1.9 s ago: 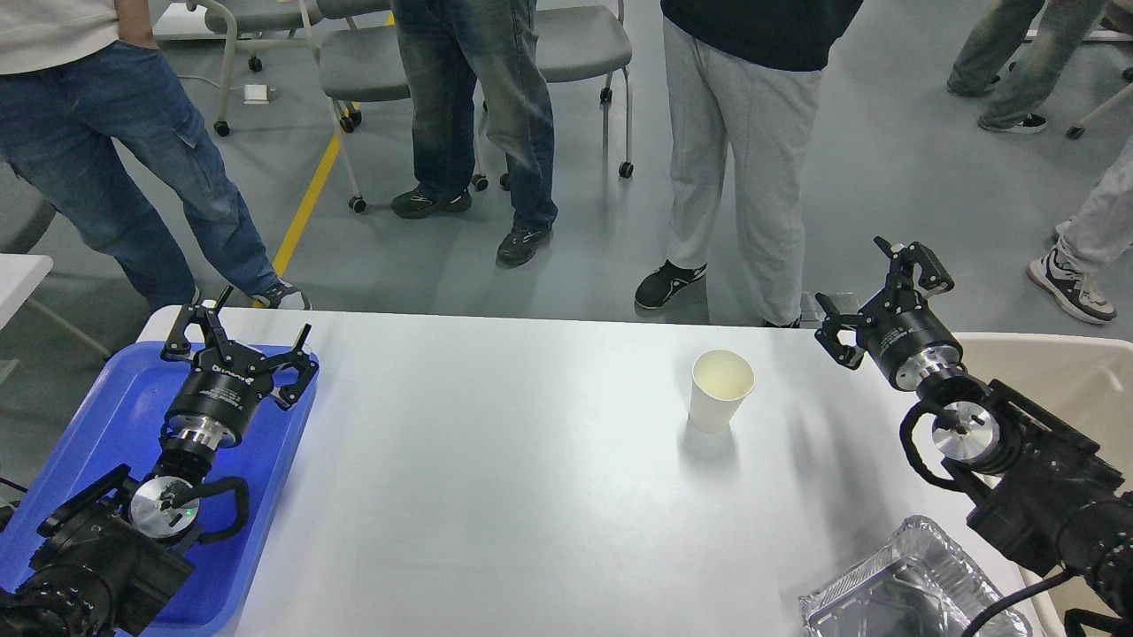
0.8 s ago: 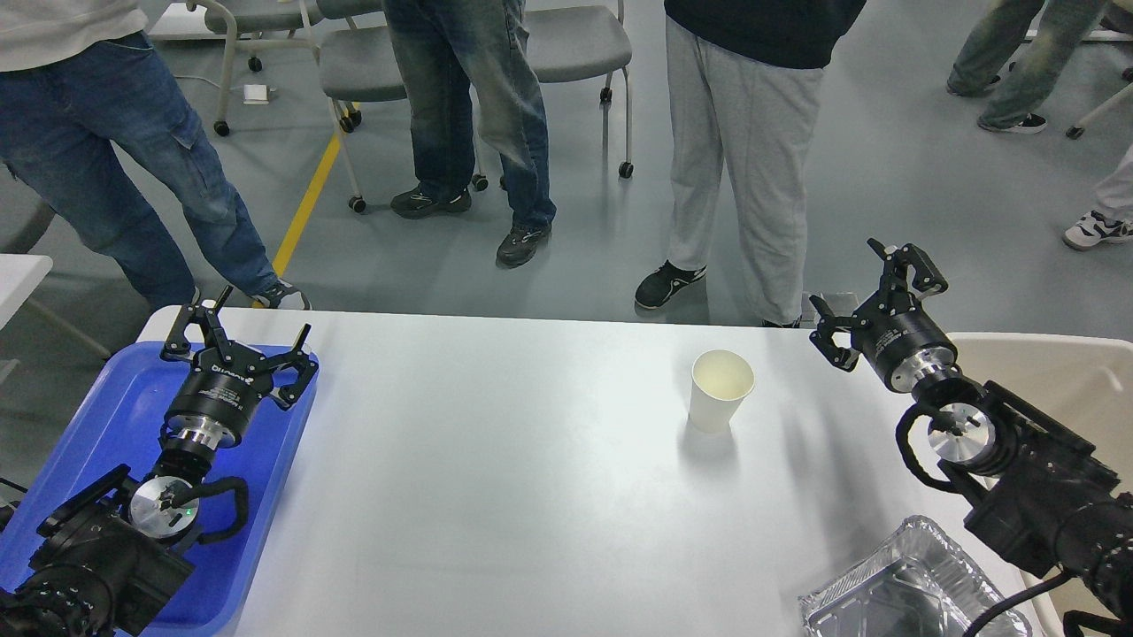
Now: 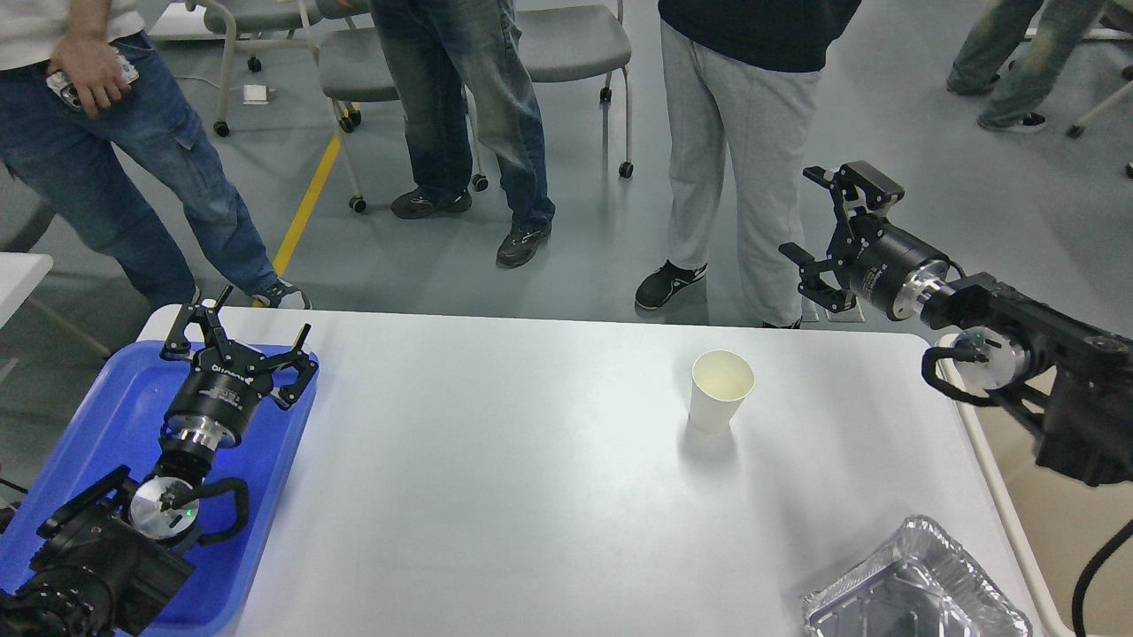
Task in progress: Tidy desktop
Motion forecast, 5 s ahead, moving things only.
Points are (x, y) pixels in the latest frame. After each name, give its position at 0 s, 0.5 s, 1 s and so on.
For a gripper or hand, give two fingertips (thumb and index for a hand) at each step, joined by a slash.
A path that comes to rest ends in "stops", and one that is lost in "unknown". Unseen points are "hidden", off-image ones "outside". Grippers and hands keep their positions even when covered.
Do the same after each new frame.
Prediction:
white paper cup: (719, 389) (719, 389) (719, 389) (719, 389) (719, 389) (719, 389) (719, 389) (719, 389) (719, 389) (726, 392) (734, 345)
hand on the left: outside (53, 18)/(57, 46) (64, 12)/(71, 46) (72, 19)/(79, 48) (80, 25)/(87, 50) stops
hand on the right: (53, 74)/(92, 115) (5, 74)/(44, 92) (9, 78)/(44, 97) (13, 77)/(40, 99) (18, 76)/(35, 101) stops
robot's right gripper: (823, 159)/(795, 227) (808, 112)/(795, 185) (853, 51)/(839, 131) (810, 73)/(818, 144) (696, 209)/(745, 236) (682, 300)/(739, 300) (695, 335)/(751, 330) (701, 353)/(750, 348) (704, 362)/(739, 358) (729, 366)/(729, 366) (734, 350)/(734, 350)

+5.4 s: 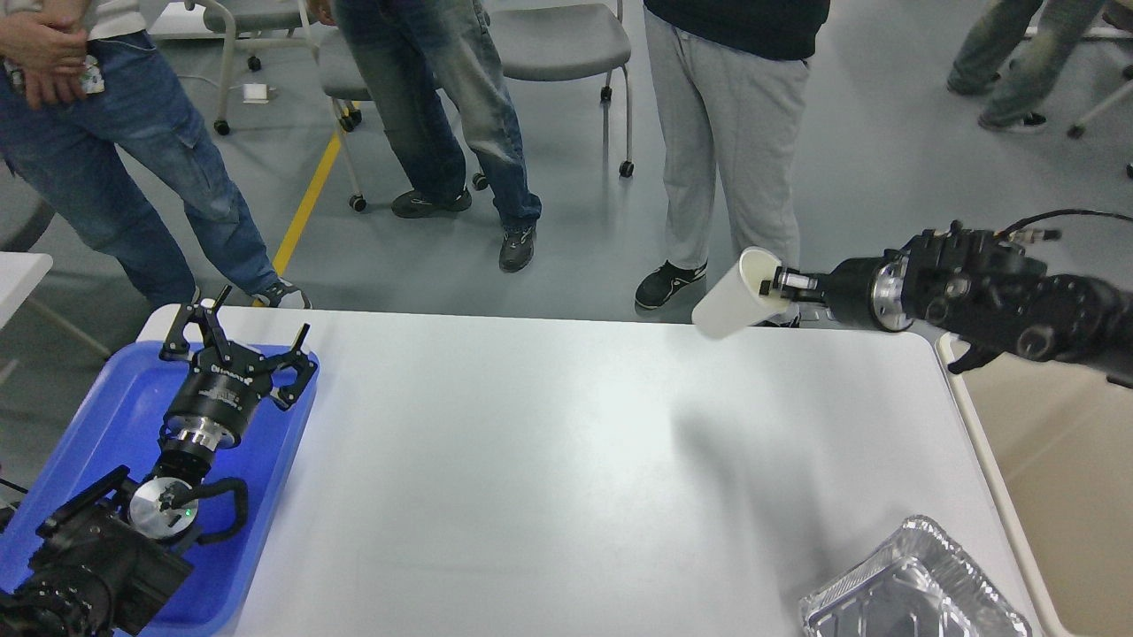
white paper cup: (740, 294) (785, 171) (848, 114) (998, 142) (1117, 216) hidden (1114, 437) (1105, 459) hidden hidden hidden
robot's right gripper: (754, 272)/(754, 272) (811, 146)/(811, 146) (880, 94)/(880, 94) (1066, 128)/(1066, 128) outside outside outside outside outside/(1103, 543) outside/(1100, 495) (1107, 301)/(1048, 356)

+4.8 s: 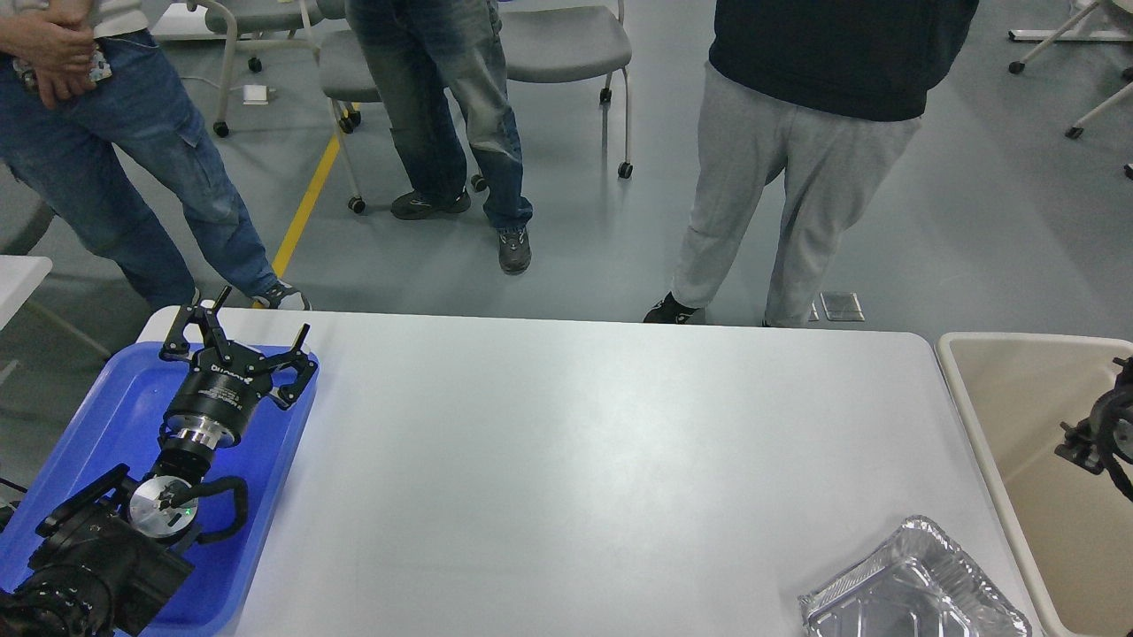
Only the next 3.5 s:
hand on the left: (85, 25)/(94, 48) (95, 13)/(104, 47) (84, 31)/(90, 60) (61, 65)/(60, 85) (29, 54)/(31, 72) (23, 50)/(28, 69) (29, 62)/(41, 88) outside
hand on the right: (28, 73)/(50, 106) (41, 64)/(58, 100) (56, 61)/(84, 100) (92, 47)/(127, 83) (119, 18)/(127, 42) (109, 20)/(133, 41) (120, 28)/(148, 47) (129, 32)/(158, 50)
robot's right gripper: (1131, 356)/(1079, 413) (1061, 240)/(997, 294) (968, 172)/(902, 228) (902, 193)/(842, 246) (897, 227)/(838, 274) (900, 232)/(839, 277) (877, 237)/(816, 280) (873, 245)/(811, 287)

